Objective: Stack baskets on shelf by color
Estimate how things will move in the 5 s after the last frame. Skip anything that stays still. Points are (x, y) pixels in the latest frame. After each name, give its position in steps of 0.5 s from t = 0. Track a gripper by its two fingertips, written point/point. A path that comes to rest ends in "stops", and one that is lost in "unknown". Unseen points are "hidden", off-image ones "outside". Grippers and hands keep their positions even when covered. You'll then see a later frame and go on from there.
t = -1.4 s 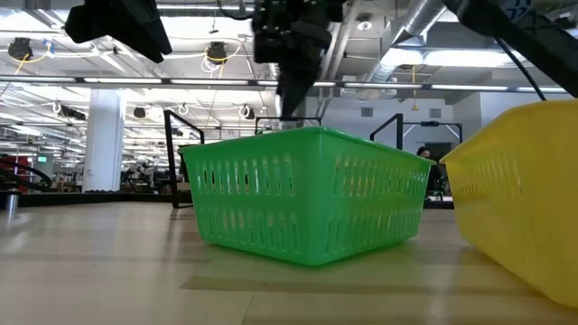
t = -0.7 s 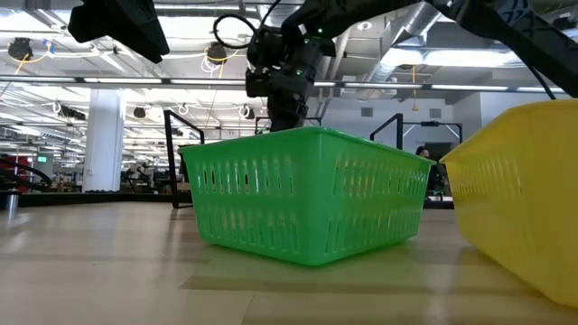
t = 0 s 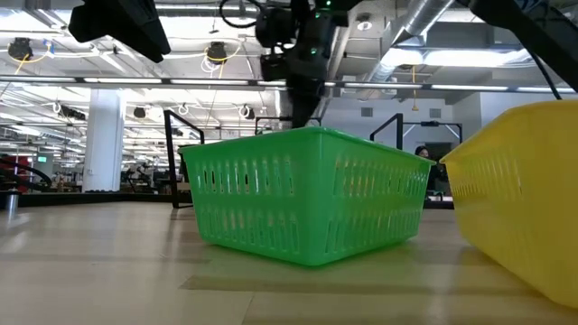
yellow plastic basket: (533, 194) (533, 194) (533, 194) (533, 194) (533, 194) (533, 194) (533, 194) (533, 194) (536, 190) (548, 178) (549, 199)
robot's left gripper: (161, 61)/(166, 55) (161, 61)/(166, 55) (159, 63)/(164, 57) (159, 63)/(164, 57) (159, 63)/(164, 57) (159, 63)/(164, 57) (159, 63)/(163, 57) (157, 63)/(161, 57) (156, 63)/(159, 58) (151, 64)/(152, 60) (153, 64)/(154, 59)
robot's right gripper: (294, 136)/(294, 136) (344, 134)/(344, 134) (373, 144)/(373, 144) (351, 169)/(351, 169) (336, 160)/(336, 160) (392, 86)/(392, 86) (556, 30)/(556, 30) outside outside outside outside

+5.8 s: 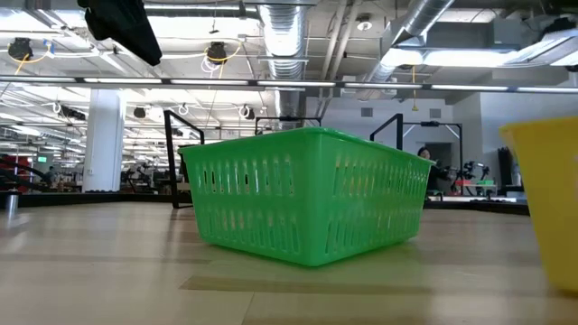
yellow plastic basket: (564, 199) (564, 199) (564, 199) (566, 199) (567, 199) (564, 199) (551, 199) (512, 122) (417, 19) (365, 37) (351, 91)
robot's left gripper: (156, 64)/(157, 60) (158, 64)/(158, 59) (158, 63)/(159, 59) (158, 63)/(158, 59) (157, 63)/(159, 58) (156, 63)/(159, 57) (159, 61)/(162, 55) (160, 61)/(163, 55) (160, 61)/(164, 55) (164, 61)/(168, 55) (169, 59)/(173, 54)
robot's right gripper: outside outside outside outside outside outside outside (559, 183)/(559, 183) (386, 22)/(386, 22) (340, 43)/(340, 43) (329, 121)/(329, 121)

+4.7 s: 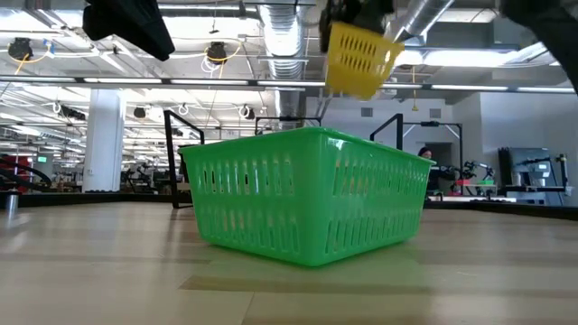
yellow plastic basket: (362, 60) (348, 107) (349, 128) (348, 145) (341, 162) hidden hidden hidden hidden hidden hidden
robot's left gripper: (167, 60)/(171, 54) (170, 59)/(175, 53) (164, 66)/(169, 62) (164, 67)/(169, 63) (164, 67)/(169, 63) (164, 67)/(169, 63) (164, 67)/(169, 63) (156, 80)/(164, 76) (202, 77)/(207, 71) (252, 122)/(260, 113) (287, 117)/(294, 109)
robot's right gripper: (345, 90)/(345, 90) (332, 130)/(332, 130) (331, 140)/(331, 140) (332, 153)/(332, 153) (328, 167)/(328, 167) (326, 150)/(324, 151) (335, 123)/(335, 126) (354, 80)/(355, 86) outside/(386, 0) outside outside

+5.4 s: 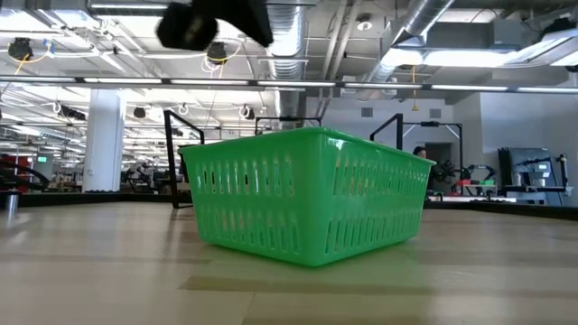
green plastic basket: (307, 192) (307, 192) (307, 192) (307, 192) (307, 192) (307, 192) (359, 84) (336, 88) (308, 101) (290, 120) (283, 131)
robot's left gripper: (271, 46)/(272, 45) (240, 130)/(240, 130) (290, 118)/(290, 118) (270, 134)/(276, 130) (259, 160)/(281, 149) (259, 212)/(286, 203) (312, 140)/(313, 140) (292, 68)/(292, 68) (269, 101)/(269, 101) (272, 133)/(272, 133) (258, 139)/(258, 139)

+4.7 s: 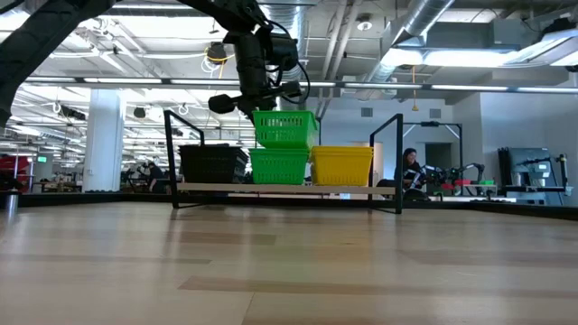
green plastic basket: (285, 131) (280, 132) (284, 142) (283, 147) (281, 156) (281, 162) stops
robot's left gripper: (264, 138)/(264, 138) (258, 139)/(258, 139) (262, 148)/(262, 148) (261, 148)/(263, 148) (269, 121)/(283, 116) (264, 108)/(277, 104) (263, 91)/(272, 91) (267, 136)/(267, 136) (289, 145)/(289, 145) (282, 151)/(282, 151) (283, 168)/(283, 168)

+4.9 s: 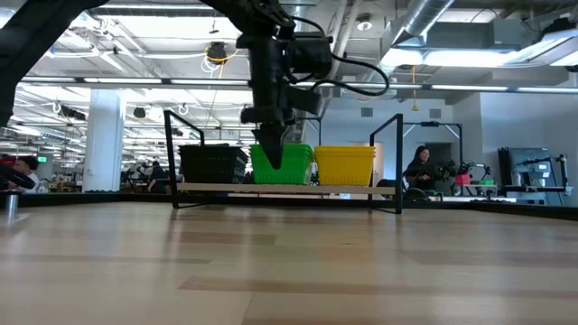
robot's left gripper: (276, 169)/(276, 169) (305, 163)/(305, 163) (304, 157)/(304, 157) (342, 120)/(342, 120) (346, 125)/(346, 125) (345, 156)/(345, 156) (357, 156)/(357, 156) (362, 148)/(362, 148) (372, 112)/(372, 112) (290, 23)/(290, 23) outside

